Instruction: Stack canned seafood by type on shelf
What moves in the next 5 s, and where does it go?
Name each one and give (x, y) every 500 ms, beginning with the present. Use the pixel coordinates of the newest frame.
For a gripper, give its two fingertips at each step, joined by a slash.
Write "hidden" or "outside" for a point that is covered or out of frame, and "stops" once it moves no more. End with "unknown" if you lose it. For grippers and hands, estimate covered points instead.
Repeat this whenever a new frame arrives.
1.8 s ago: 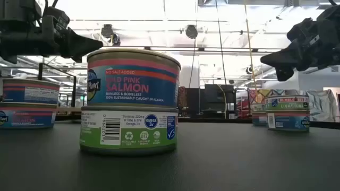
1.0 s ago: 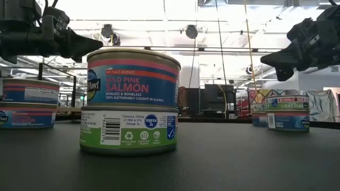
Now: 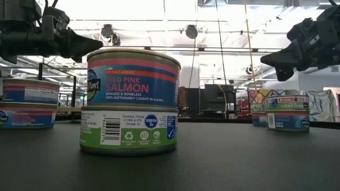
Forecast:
left gripper: (103, 44)/(101, 46) (103, 44)/(101, 46) (103, 44)/(101, 46) (103, 44)/(101, 46) (103, 44)/(101, 46) (103, 44)/(101, 46) (102, 32)/(100, 34) outside outside (131, 8)/(129, 10) (140, 9)/(138, 11)
right gripper: (260, 59)/(262, 61) (260, 59)/(262, 61) (260, 59)/(262, 61) (260, 58)/(262, 60) (261, 42)/(263, 44) (260, 30)/(262, 32) (256, 28)/(258, 25) (244, 14)/(247, 13) (228, 4)/(232, 3) (213, 0)/(217, 0) (219, 17)/(219, 28)

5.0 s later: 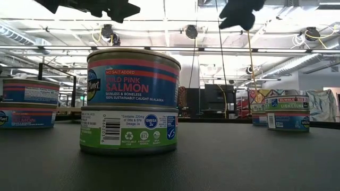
right gripper: (219, 17)/(219, 28) (244, 48)/(253, 61) (264, 72)/(277, 76) (272, 82)/(278, 84) (275, 88)/(278, 89) (254, 85)/(261, 90) (254, 85)/(266, 91) (255, 85)/(273, 88) (257, 83)/(284, 84) (260, 86)/(294, 85) (265, 92)/(302, 90)

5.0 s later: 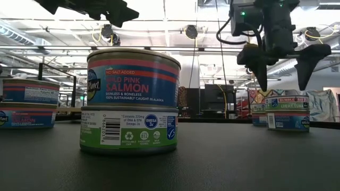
green light tuna can: (287, 103) (287, 103) (287, 103) (282, 103) (272, 103) (263, 103) (258, 103) stops
blue and pink salmon can: (288, 121) (288, 121) (288, 121) (282, 121) (272, 121) (263, 121) (258, 120) stops
left gripper: (139, 14)/(137, 16) (139, 14)/(137, 16) (139, 14)/(137, 16) (139, 14)/(137, 16) (139, 14)/(137, 16) (139, 14)/(137, 16) (139, 14)/(137, 16) (140, 14)/(138, 16) (143, 12)/(141, 15) (146, 11)/(144, 13) (155, 19)/(153, 24)
right gripper: (265, 92)/(302, 90) (268, 97)/(307, 95) (272, 95)/(310, 95) (263, 91)/(301, 96) (252, 96)/(291, 101) (245, 93)/(281, 101) (241, 90)/(276, 100) (241, 90)/(276, 100) (241, 90)/(276, 100) (241, 91)/(276, 100) (244, 92)/(276, 100)

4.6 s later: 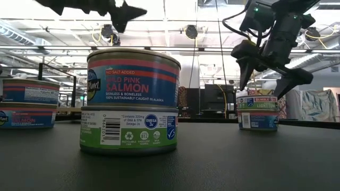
green light tuna can: (258, 103) (257, 103) (257, 103) (254, 102) (249, 102) (248, 102) (243, 101) (242, 101) (244, 102) (243, 102) (240, 102)
blue and pink salmon can: (258, 120) (258, 120) (257, 120) (254, 120) (249, 120) (248, 120) (244, 120) (243, 120) (243, 120) (243, 120) (240, 120)
left gripper: (147, 11)/(144, 13) (157, 21)/(156, 27) (167, 30)/(167, 40) (175, 39)/(176, 51) (175, 40)/(176, 52) (175, 40)/(176, 52) (175, 40)/(176, 52) (176, 55)/(172, 66) (179, 59)/(173, 70) stops
right gripper: (241, 91)/(276, 100) (245, 92)/(275, 100) (248, 94)/(275, 100) (252, 95)/(272, 99) (262, 97)/(266, 97) (262, 97)/(266, 97) (254, 92)/(258, 92) (253, 92)/(256, 92) (256, 94)/(260, 94) (249, 94)/(263, 100) (245, 96)/(256, 99)

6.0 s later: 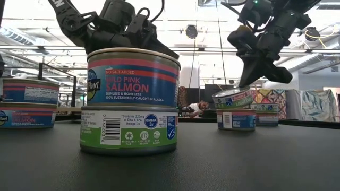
left gripper: (180, 57)/(174, 68) (213, 84)/(207, 95) (221, 91)/(213, 102) (221, 92)/(214, 101) (219, 93)/(214, 98) (217, 92)/(213, 95) (218, 88)/(214, 91) (218, 88)/(215, 90) (215, 88)/(212, 90) (218, 89)/(215, 90) (221, 89)/(218, 90)
right gripper: (239, 87)/(243, 88) (240, 87)/(243, 88) (239, 87)/(242, 88) (239, 87)/(242, 88) (239, 87)/(243, 87) (242, 85)/(245, 86) (247, 83)/(250, 84) (248, 82)/(251, 83) (248, 82)/(251, 83) (246, 76)/(250, 78) (244, 71)/(248, 73)

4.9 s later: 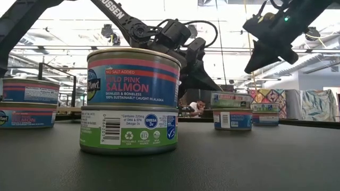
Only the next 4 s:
left gripper: (221, 89)/(218, 91) (220, 87)/(217, 89) (220, 83)/(215, 88) (220, 79)/(213, 87) (223, 85)/(215, 93) (225, 93)/(218, 102) (225, 94)/(217, 102) (224, 93)/(215, 101) (222, 89)/(213, 96)
right gripper: (245, 71)/(249, 73) (240, 69)/(244, 71) (247, 69)/(251, 71) (257, 70)/(261, 72) (259, 78)/(263, 80) (259, 88)/(263, 89) (251, 94)/(254, 96) (247, 97)/(251, 99) (248, 97)/(251, 99)

